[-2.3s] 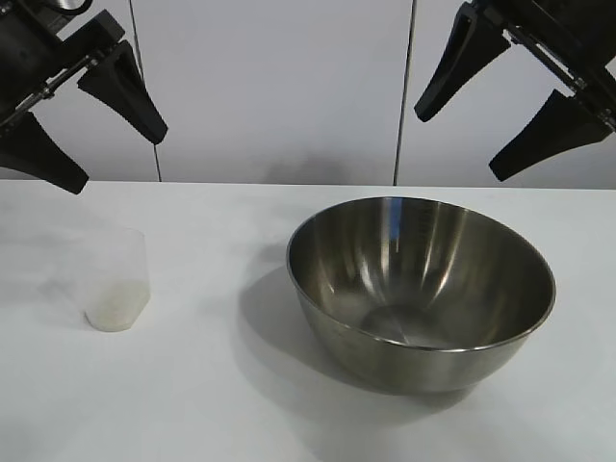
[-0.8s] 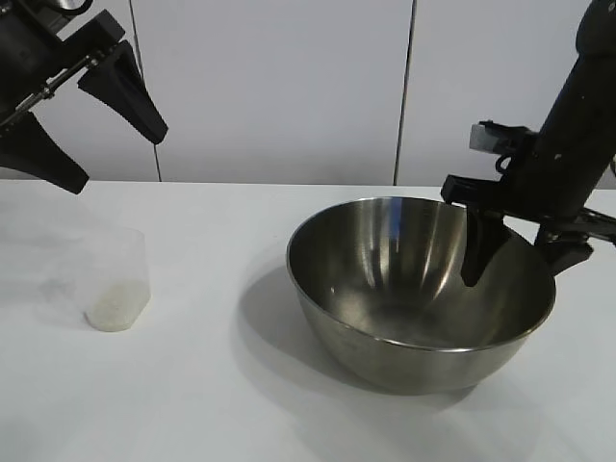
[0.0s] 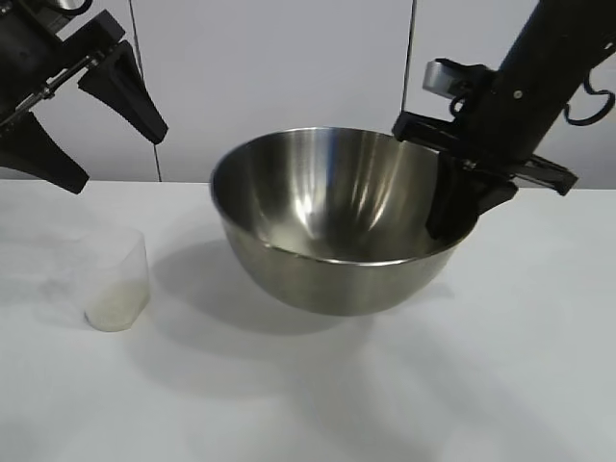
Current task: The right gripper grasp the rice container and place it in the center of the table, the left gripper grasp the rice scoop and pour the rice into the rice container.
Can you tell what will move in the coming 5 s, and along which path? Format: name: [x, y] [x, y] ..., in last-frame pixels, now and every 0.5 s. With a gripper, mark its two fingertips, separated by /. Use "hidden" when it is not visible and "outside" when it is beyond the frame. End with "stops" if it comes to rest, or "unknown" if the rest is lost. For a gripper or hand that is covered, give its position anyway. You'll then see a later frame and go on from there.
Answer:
stainless steel bowl: [343, 219] [275, 275] [274, 283] stops
left gripper: [161, 138]/[82, 188] [162, 137]/[83, 187] [162, 137]/[83, 187] [161, 134]/[83, 183] [161, 133]/[83, 181] [161, 132]/[83, 180] [161, 132]/[83, 179] [159, 129]/[80, 172] [155, 125]/[77, 162] [126, 84]/[46, 106] outside
right gripper: [436, 235]/[455, 229] [379, 254]/[409, 251] [381, 207]/[439, 209] outside outside outside outside outside outside outside outside

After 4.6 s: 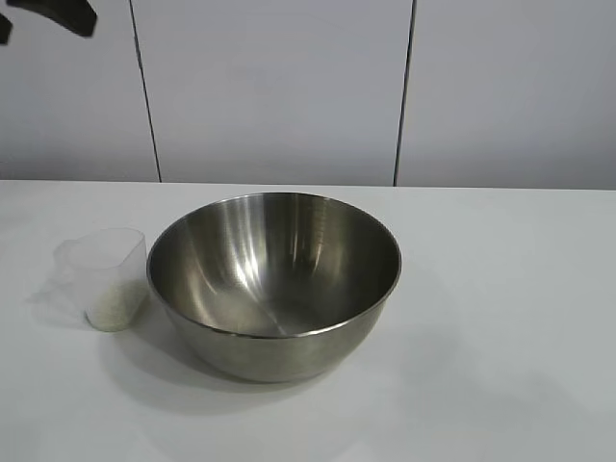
left gripper: [90, 32]/[6, 38] outside outside outside [24, 306]/[19, 300] [33, 289]/[28, 283] [48, 313]/[42, 306] [54, 318]/[15, 291] [60, 292]/[16, 263] [66, 280]/[22, 258] [70, 284]/[27, 263]

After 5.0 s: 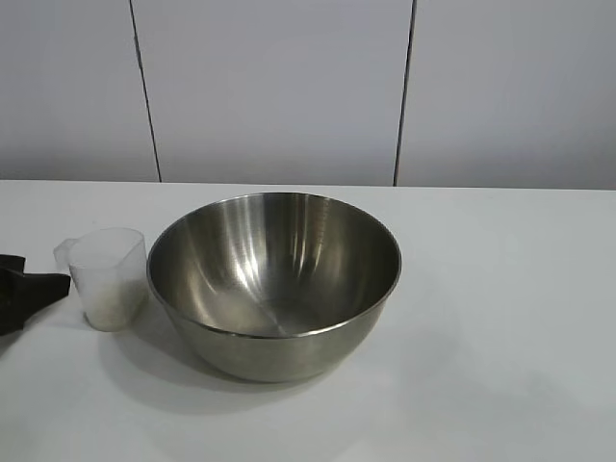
clear plastic rice scoop: [107, 278] [107, 277] [108, 275] [109, 274] [103, 273] [94, 267] [85, 170] [144, 139] [214, 186] [220, 206] [220, 181]
white rice grains: [116, 305] [116, 304] [116, 303] [116, 302] [111, 300] [104, 295] [97, 201] [139, 171] [206, 208] [219, 223] [243, 262]
left gripper: [69, 284]/[25, 262] [74, 281]/[56, 271] [77, 275]/[80, 264] [77, 273]/[86, 261] [70, 261]/[80, 251] [58, 256]/[73, 247] [46, 153]/[60, 144] [115, 105]/[126, 94] [214, 139]/[222, 128] [246, 161]/[255, 150] [253, 139]/[262, 128]

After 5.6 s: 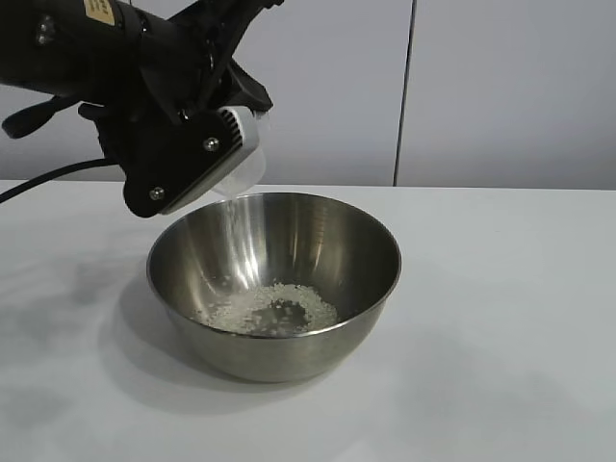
clear plastic rice scoop: [219, 152] [207, 130] [184, 88] [165, 52] [163, 44] [106, 29] [60, 124] [71, 218] [75, 256] [77, 283] [70, 283]
left gripper: [262, 113]/[270, 103] [243, 100]/[252, 88] [206, 75]/[216, 59] [177, 53]/[188, 31] [182, 42]/[190, 19] [93, 10]/[95, 2] [20, 126]/[18, 108] [39, 224]/[29, 203] [42, 264]/[42, 242] [39, 291]/[45, 271] outside

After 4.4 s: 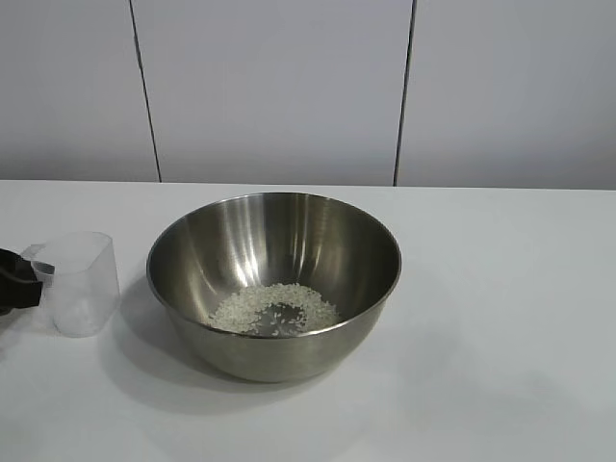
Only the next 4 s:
clear plastic rice scoop: [77, 283] [71, 283] [63, 284] stops

